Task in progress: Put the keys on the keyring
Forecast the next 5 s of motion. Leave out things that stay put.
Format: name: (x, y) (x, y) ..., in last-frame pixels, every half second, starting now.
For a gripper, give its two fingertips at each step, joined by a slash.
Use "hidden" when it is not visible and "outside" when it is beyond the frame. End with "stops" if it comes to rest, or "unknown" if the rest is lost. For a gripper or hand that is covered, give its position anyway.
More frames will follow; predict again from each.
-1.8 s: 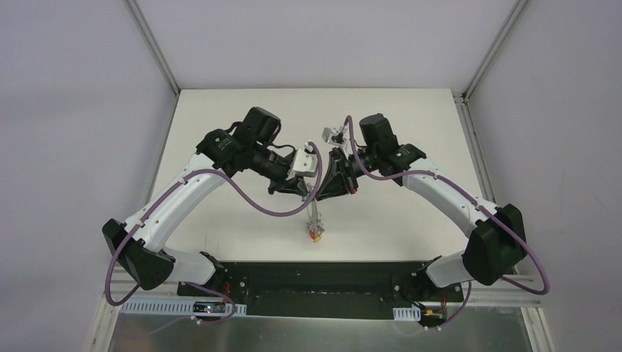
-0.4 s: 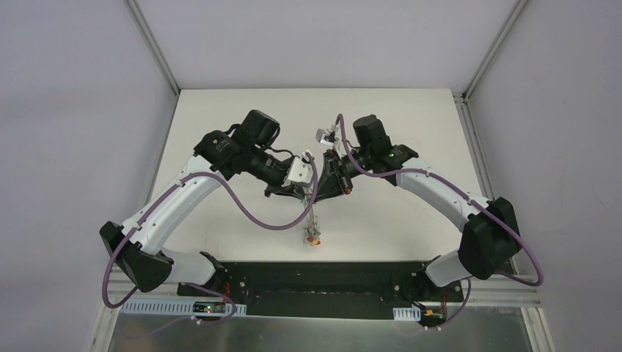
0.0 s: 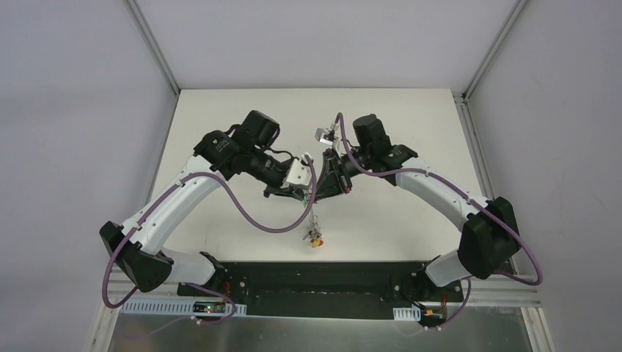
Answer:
metal keyring with tagged keys: (314, 225) (315, 223) (318, 231) (315, 231) (315, 232) (315, 233) (315, 233) (339, 212) (351, 214) stops
key with blue tag: hidden (305, 199) (307, 204) (306, 205) (306, 207) (305, 208) (304, 209) (342, 185) (356, 189) stops
robot's left gripper: (305, 196)/(304, 199) (304, 202)/(303, 204) (304, 197)/(303, 199) (306, 197)/(305, 200) (306, 200)/(305, 202) (304, 205)/(303, 207) (304, 205)/(303, 207) (294, 202)/(293, 204) (297, 201)/(298, 203) (305, 203)/(306, 204) (305, 204)/(306, 206)
robot's right gripper: (311, 198)/(311, 198) (312, 196)/(312, 196) (315, 205)/(315, 205) (312, 206)/(312, 206) (312, 206)/(312, 206) (311, 206)/(311, 206) (312, 207)/(312, 207) (343, 189)/(343, 189) (360, 189)/(360, 189) stops

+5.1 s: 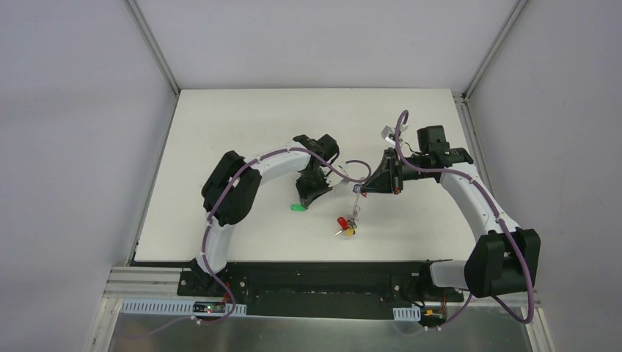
metal keyring with tagged keys: (353, 213) (353, 213) (353, 213) (353, 213) (343, 219) (331, 227) (322, 226) (321, 226) (320, 227) (319, 223) (318, 217)
key with green tag: (300, 206) (300, 206) (300, 207) (300, 208) (306, 202) (315, 194) (315, 201) (314, 203) (311, 205) (310, 203) (309, 199)
key with blue tag: (357, 189) (357, 189) (357, 189) (357, 190) (345, 195) (330, 201) hidden hidden hidden hidden hidden
robot's left gripper: (305, 204)/(306, 207) (306, 204)/(307, 207) (306, 206)/(307, 209) (306, 206)/(307, 208) (311, 188)/(311, 189) (318, 187)/(317, 189) (318, 196)/(317, 198) (316, 200)/(315, 202) (314, 201)/(313, 203) (313, 200)/(313, 202) (312, 193)/(312, 195)
robot's right gripper: (361, 189)/(361, 189) (361, 189)/(361, 189) (361, 190)/(361, 190) (362, 190)/(362, 190) (361, 195)/(361, 195) (337, 201)/(337, 201) (322, 202)/(322, 202) (320, 202)/(320, 202) (319, 200)/(319, 200) (317, 197)/(317, 197) (316, 188)/(316, 188)

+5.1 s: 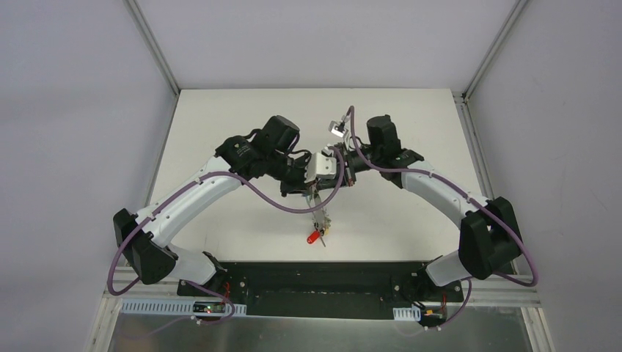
metal keyring with tagged keys: (318, 216) (318, 211) (318, 210) (319, 210) (320, 210) (318, 203) (320, 201) (325, 210) (326, 211) (326, 203) (325, 195)
key with green tag: (309, 198) (314, 191) (316, 191) (317, 192) (318, 192) (316, 187) (315, 186) (317, 192) (317, 191) (318, 184) (320, 178)
robot's left gripper: (312, 191)/(312, 193) (313, 182)/(314, 189) (311, 173)/(312, 183) (321, 176)/(322, 185) (322, 181)/(322, 185) (319, 180)/(320, 182) (317, 178)/(318, 179) (322, 183)/(322, 184) (323, 182)/(323, 183) (322, 179)/(323, 181) (321, 165)/(323, 170)
robot's right gripper: (316, 187)/(316, 187) (318, 181)/(318, 181) (321, 181)/(321, 181) (322, 181)/(322, 181) (322, 182)/(322, 182) (325, 183)/(324, 182) (329, 186)/(329, 179) (326, 177)/(326, 172) (325, 180)/(324, 177) (323, 178)/(323, 178) (325, 166)/(325, 166)

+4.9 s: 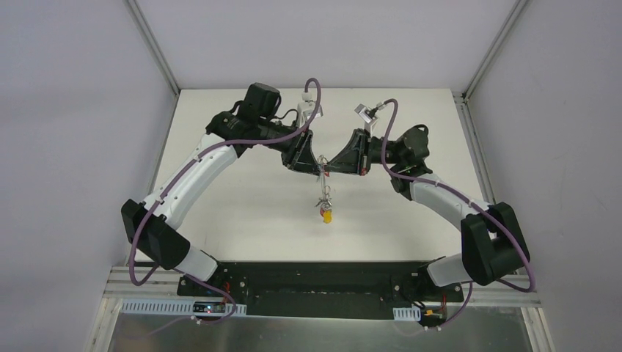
metal keyring with tagged keys: (325, 194) (328, 197) (327, 190) (328, 192) (324, 201) (326, 206) (328, 210) (328, 206) (327, 201) stops
key with green tag: (320, 178) (322, 181) (322, 178) (320, 177) (315, 187) (314, 190) (314, 192) (314, 189) (314, 185) (321, 185) (319, 186)
robot's left gripper: (320, 166)/(322, 171) (325, 166)/(326, 170) (327, 165)/(328, 167) (326, 165)/(326, 166) (323, 177)/(323, 178) (321, 181)/(322, 182) (322, 182)/(322, 183) (321, 182)/(322, 184) (321, 178)/(322, 184) (323, 171)/(325, 177) (327, 173)/(327, 178)
robot's right gripper: (325, 166)/(325, 166) (327, 163)/(327, 163) (327, 163)/(327, 163) (328, 163)/(327, 162) (330, 168)/(328, 164) (325, 179)/(324, 175) (323, 180)/(322, 179) (323, 177)/(323, 177) (326, 171)/(326, 171) stops

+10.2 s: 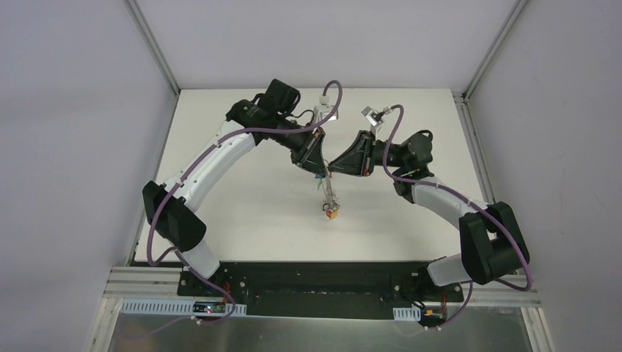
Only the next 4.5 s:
metal keyring with tagged keys: (328, 194) (327, 205) (325, 209) (325, 206) (326, 203) (326, 206) (325, 208) (325, 208) (328, 203) (329, 192)
key with green tag: (320, 182) (317, 190) (315, 195) (314, 193) (315, 191) (315, 193) (315, 194) (314, 193) (314, 187) (328, 179)
robot's left gripper: (327, 172)/(328, 173) (325, 182)/(325, 183) (323, 185)/(324, 186) (323, 183)/(324, 184) (324, 182)/(324, 183) (323, 183)/(324, 184) (323, 184)/(324, 185) (323, 184)/(324, 185) (323, 174)/(325, 179) (327, 165)/(329, 171)
robot's right gripper: (329, 166)/(329, 165) (329, 171)/(328, 166) (327, 173)/(326, 170) (332, 171)/(331, 167) (328, 178)/(326, 174) (325, 179)/(325, 178) (325, 178)/(324, 177) (324, 178)/(324, 178) (328, 170)/(328, 170) (330, 162)/(330, 162)

